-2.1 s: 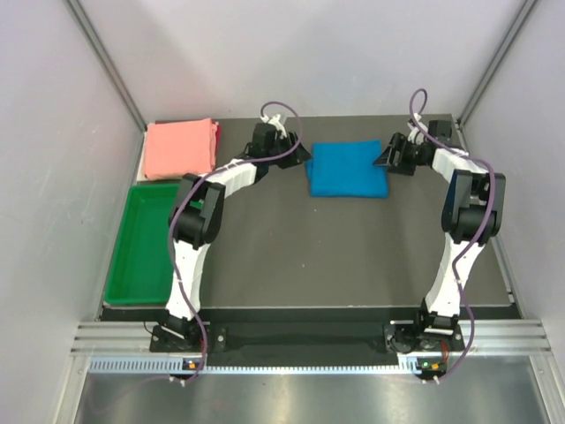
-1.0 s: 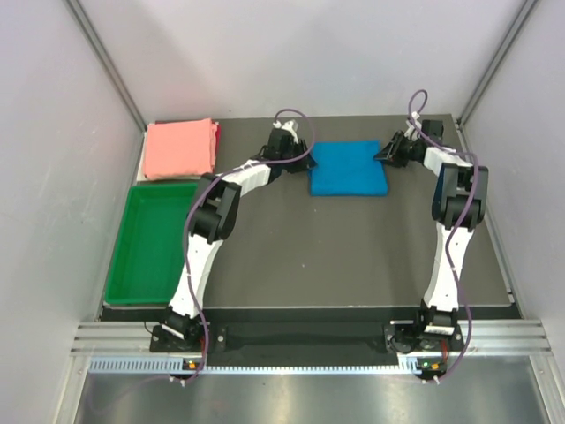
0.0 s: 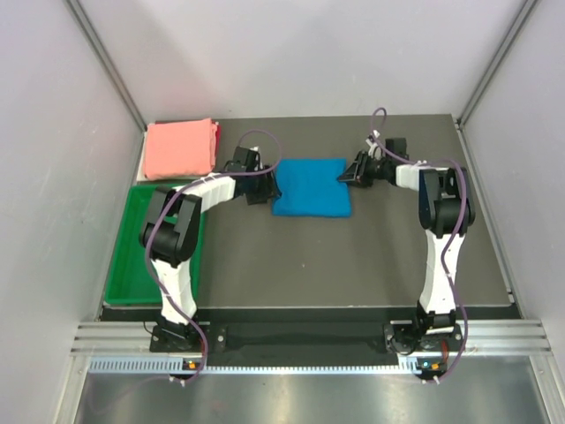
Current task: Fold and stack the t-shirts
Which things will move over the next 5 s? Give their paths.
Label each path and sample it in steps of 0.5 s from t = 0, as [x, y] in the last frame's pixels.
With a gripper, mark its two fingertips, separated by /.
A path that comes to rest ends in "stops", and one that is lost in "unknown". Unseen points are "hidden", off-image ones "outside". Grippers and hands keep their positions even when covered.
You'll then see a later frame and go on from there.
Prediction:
folded blue t-shirt: [311, 187] [311, 187] [311, 187] [311, 187] [311, 187] [311, 187] [313, 195] [315, 201] stops
robot's left gripper: [268, 201]/[282, 197] [271, 198]/[275, 197] [271, 193]/[278, 191] [279, 196]/[285, 194] [270, 206]/[278, 203] [275, 208]/[282, 206] [280, 217]/[280, 217] [270, 209]/[282, 204] [274, 200]/[287, 196] [281, 197]/[292, 193] [277, 195]/[289, 191]
robot's right gripper: [337, 181]/[340, 183] [340, 179]/[342, 180] [340, 178]/[343, 180] [340, 178]/[343, 180] [343, 173]/[349, 178] [345, 198]/[355, 203] [351, 219]/[351, 219] [349, 223]/[362, 227] [351, 223]/[367, 227] stops

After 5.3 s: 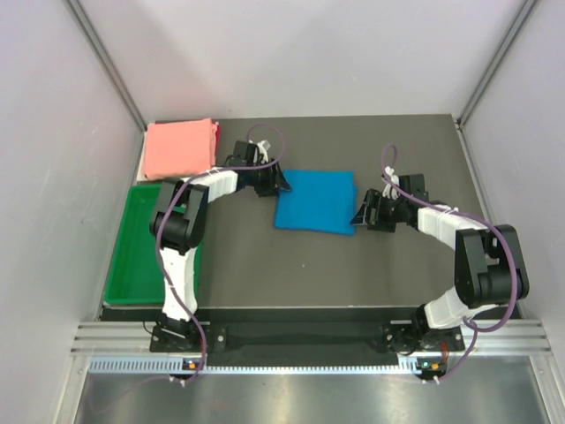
folded blue t-shirt: [316, 201] [311, 197] [303, 193] [281, 185] [254, 173] [213, 145] [189, 136] [185, 144] stops
robot's left gripper: [281, 194]/[291, 190] [290, 192]/[290, 192] [279, 177]/[279, 177] [257, 168]/[257, 168] [235, 152]/[235, 152] [200, 116]/[200, 116] [164, 115]/[164, 115] [159, 130]/[159, 130] [145, 137]/[157, 137] [154, 127]/[168, 125] [150, 137]/[156, 135]
robot's right gripper: [351, 223]/[367, 227] [351, 223]/[367, 227] [352, 218]/[368, 222] [352, 218]/[368, 221] [352, 215]/[367, 219] [351, 213]/[366, 216] [349, 212]/[364, 216] [348, 211]/[363, 215] stops

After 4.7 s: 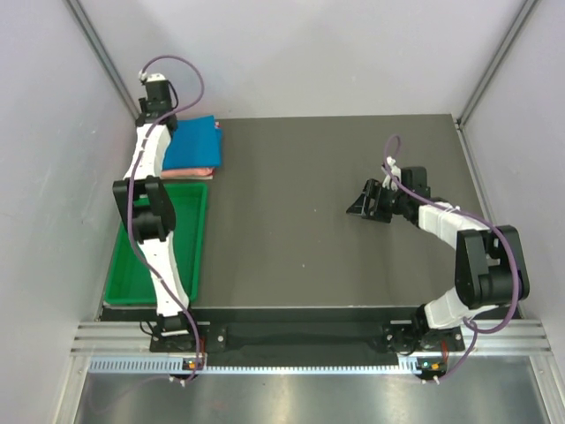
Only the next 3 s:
robot's left gripper: [153, 127]/[164, 125] [146, 144]/[155, 142] [133, 151]/[143, 148] [194, 138]/[205, 136] [246, 197]/[268, 201] [257, 207]/[278, 213] [256, 206]/[277, 212]
robot's right gripper: [348, 211]/[362, 215] [347, 208]/[361, 212] [347, 206]/[361, 210] [354, 199]/[376, 203] [372, 198]/[397, 201] [376, 205]/[402, 208] [376, 207]/[403, 211]

